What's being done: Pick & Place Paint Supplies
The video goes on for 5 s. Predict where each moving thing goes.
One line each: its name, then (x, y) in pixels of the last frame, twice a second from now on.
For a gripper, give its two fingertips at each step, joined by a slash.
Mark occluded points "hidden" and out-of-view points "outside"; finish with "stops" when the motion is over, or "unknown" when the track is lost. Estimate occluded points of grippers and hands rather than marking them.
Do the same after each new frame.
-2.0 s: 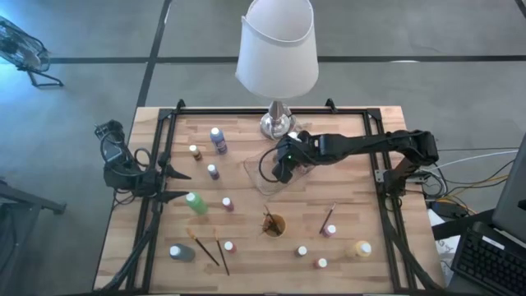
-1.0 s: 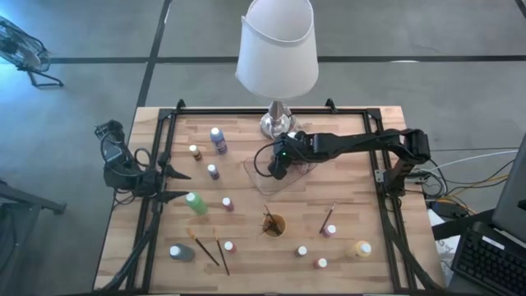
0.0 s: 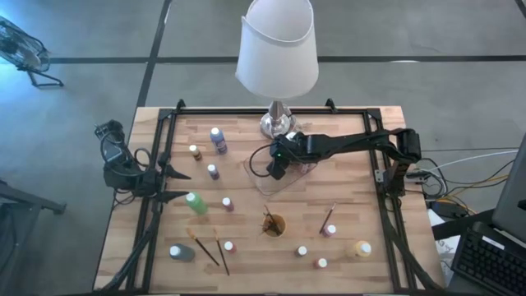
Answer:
robot's right gripper: (277, 157)/(280, 153) (277, 156)/(282, 151) (276, 153)/(280, 150) (279, 151)/(281, 149) (279, 153)/(282, 151) (285, 177)/(287, 174) (303, 209)/(303, 209) (315, 229)/(315, 228) (317, 236)/(322, 232) (322, 240)/(332, 233) (328, 239)/(338, 233)

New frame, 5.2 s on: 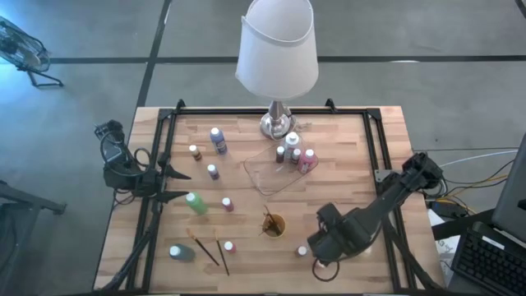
robot's right gripper: (327, 235)/(337, 229) (327, 233)/(340, 225) (328, 234)/(338, 228) (328, 233)/(337, 228) (328, 233)/(334, 229) (329, 235)/(335, 231) (326, 235)/(331, 232) (308, 212)/(313, 207) (300, 181)/(305, 177) (296, 169)/(301, 165) (294, 169)/(299, 165)

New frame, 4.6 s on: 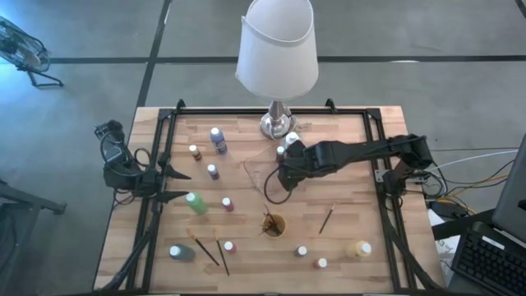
robot's right gripper: (295, 167)/(300, 163) (294, 169)/(299, 166) (294, 172)/(299, 168) (297, 175)/(302, 172) (297, 173)/(302, 170) (295, 174)/(304, 168) (296, 177)/(304, 172) (300, 187)/(307, 182) (316, 197)/(321, 194) (326, 201)/(335, 198) (329, 203)/(340, 201)

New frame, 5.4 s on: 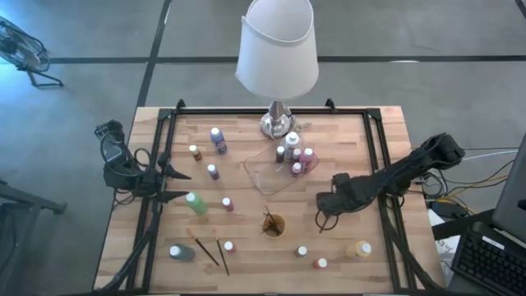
thin paintbrush: (328, 218) (328, 218) (328, 218) (329, 219) (335, 220) (335, 216) (333, 214) hidden hidden (289, 207) (280, 223)
robot's right gripper: (332, 201)/(342, 200) (329, 202)/(337, 202) (330, 203)/(334, 202) (330, 203)/(333, 203) (332, 203)/(333, 203) (328, 198)/(329, 198) (325, 197)/(325, 197) (317, 194)/(317, 194) (308, 192)/(308, 192) (286, 204)/(286, 204) (274, 224)/(274, 224)

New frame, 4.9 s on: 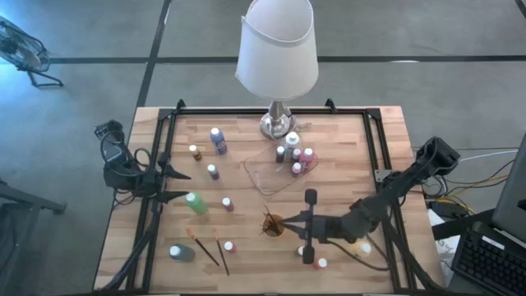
thin paintbrush: (281, 224) (277, 221) (272, 219) (273, 218) (273, 217) (272, 218) (271, 220) stops
robot's right gripper: (277, 222)/(277, 222) (272, 226)/(272, 226) (267, 220)/(267, 220) (273, 212)/(273, 212) (271, 214)/(271, 213) (271, 214)/(271, 214) (271, 216)/(271, 216) (271, 217)/(271, 216) (270, 219)/(273, 210) (282, 218)/(284, 207) (312, 232)/(318, 224)

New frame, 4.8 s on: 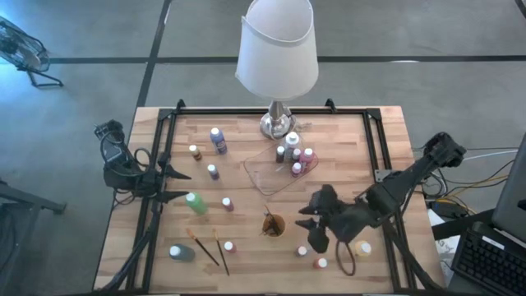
robot's right gripper: (295, 223)/(298, 213) (327, 256)/(336, 250) (346, 271)/(355, 267) (357, 264)/(365, 261) (360, 250)/(373, 245) (361, 249)/(375, 244) (361, 250)/(372, 246) stops

